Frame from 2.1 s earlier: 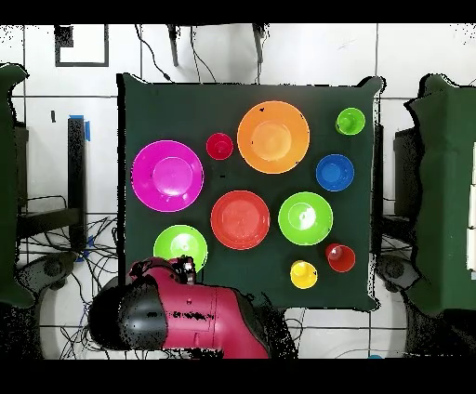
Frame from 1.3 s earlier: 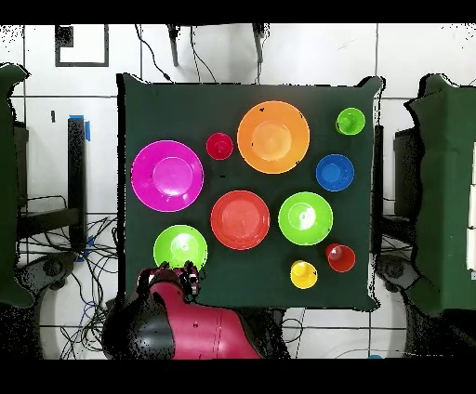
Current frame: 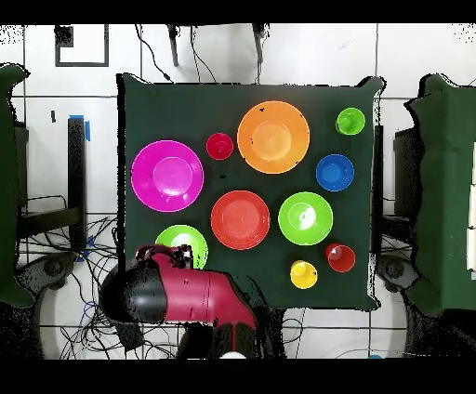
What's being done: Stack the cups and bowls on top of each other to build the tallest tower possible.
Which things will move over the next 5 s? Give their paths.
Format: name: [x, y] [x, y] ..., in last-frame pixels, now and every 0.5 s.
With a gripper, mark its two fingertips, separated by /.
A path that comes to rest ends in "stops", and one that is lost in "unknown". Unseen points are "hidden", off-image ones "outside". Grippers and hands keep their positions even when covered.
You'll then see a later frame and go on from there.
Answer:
gripper: [167, 245]/[184, 245] [169, 219]/[185, 219] [177, 206]/[193, 206] [184, 188]/[200, 189] [190, 171]/[205, 172] [202, 157]/[216, 158] [208, 146]/[223, 148] [211, 140]/[226, 142] [211, 135]/[225, 137] [206, 134]/[220, 135] [201, 136]/[216, 136]

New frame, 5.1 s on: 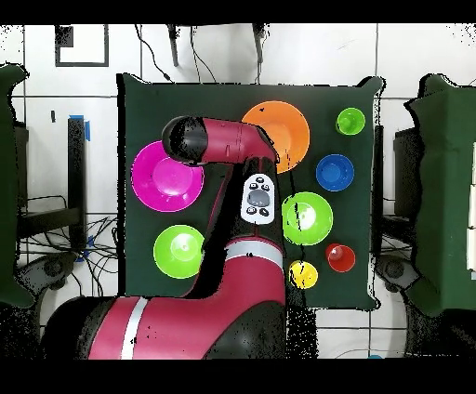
small crimson cup: hidden hidden hidden hidden hidden hidden hidden hidden [210, 147] [214, 143] [227, 137]
gripper: [201, 135]/[216, 136] [201, 136]/[216, 136] [203, 141]/[218, 141] [205, 148]/[218, 149] [206, 150]/[219, 150] [215, 143]/[215, 143] [214, 145]/[214, 145] [212, 152]/[212, 152] [210, 152]/[210, 152] [211, 142]/[211, 142] [221, 134]/[221, 134]

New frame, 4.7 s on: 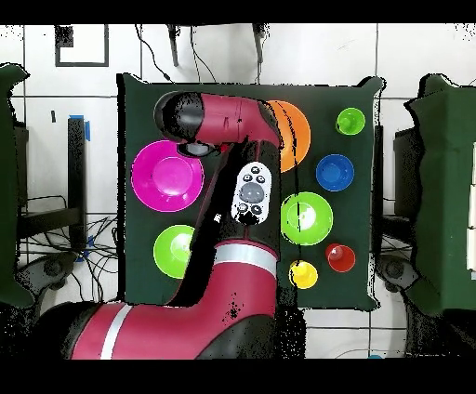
small crimson cup: [216, 141] [235, 135] [262, 134] [278, 134] [272, 136] [269, 137] [270, 138] [270, 138] hidden hidden hidden
gripper: [213, 139]/[213, 139] [228, 132]/[228, 132] [255, 129]/[255, 129] [269, 135]/[269, 135] [261, 136]/[261, 136] [256, 140]/[256, 140] [258, 141]/[258, 141] [257, 141]/[257, 141] [256, 139]/[256, 139] [261, 140]/[261, 140] [264, 143]/[264, 143]

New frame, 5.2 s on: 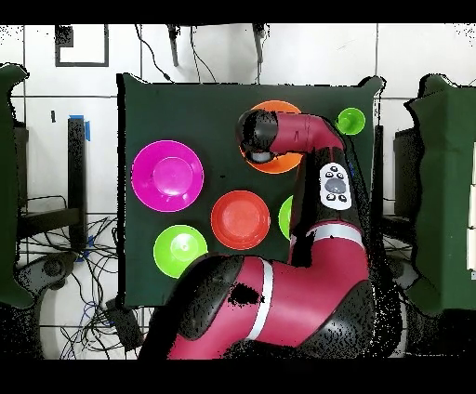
gripper: [261, 145]/[261, 145] [257, 146]/[257, 146] [257, 145]/[257, 145] [257, 144]/[257, 144] [258, 142]/[258, 142] [258, 142]/[258, 142] [258, 141]/[258, 141] [260, 140]/[260, 140] [263, 140]/[263, 140] [260, 140]/[267, 140] [258, 141]/[272, 140]

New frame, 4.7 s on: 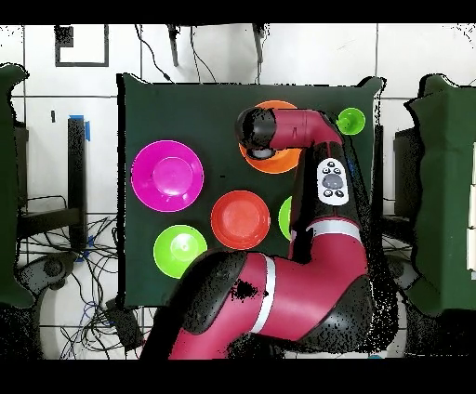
gripper: [257, 141]/[271, 140] [258, 140]/[272, 140] [260, 138]/[274, 137] [264, 135]/[278, 134] [265, 134]/[280, 134] [262, 132]/[277, 131] [246, 134]/[261, 134] [233, 131]/[248, 130] [231, 131]/[246, 129] [230, 134]/[245, 133] [233, 138]/[248, 137]

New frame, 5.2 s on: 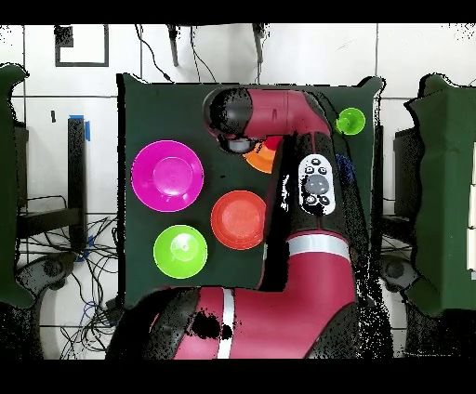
gripper: [237, 139]/[252, 138] [256, 143]/[271, 143] [279, 146]/[295, 147] [300, 150]/[315, 151] [310, 155]/[325, 156] [311, 160]/[326, 160] [308, 164]/[322, 164] [308, 170]/[322, 170] [307, 176]/[321, 176] [313, 175]/[315, 175] [322, 166]/[322, 166]

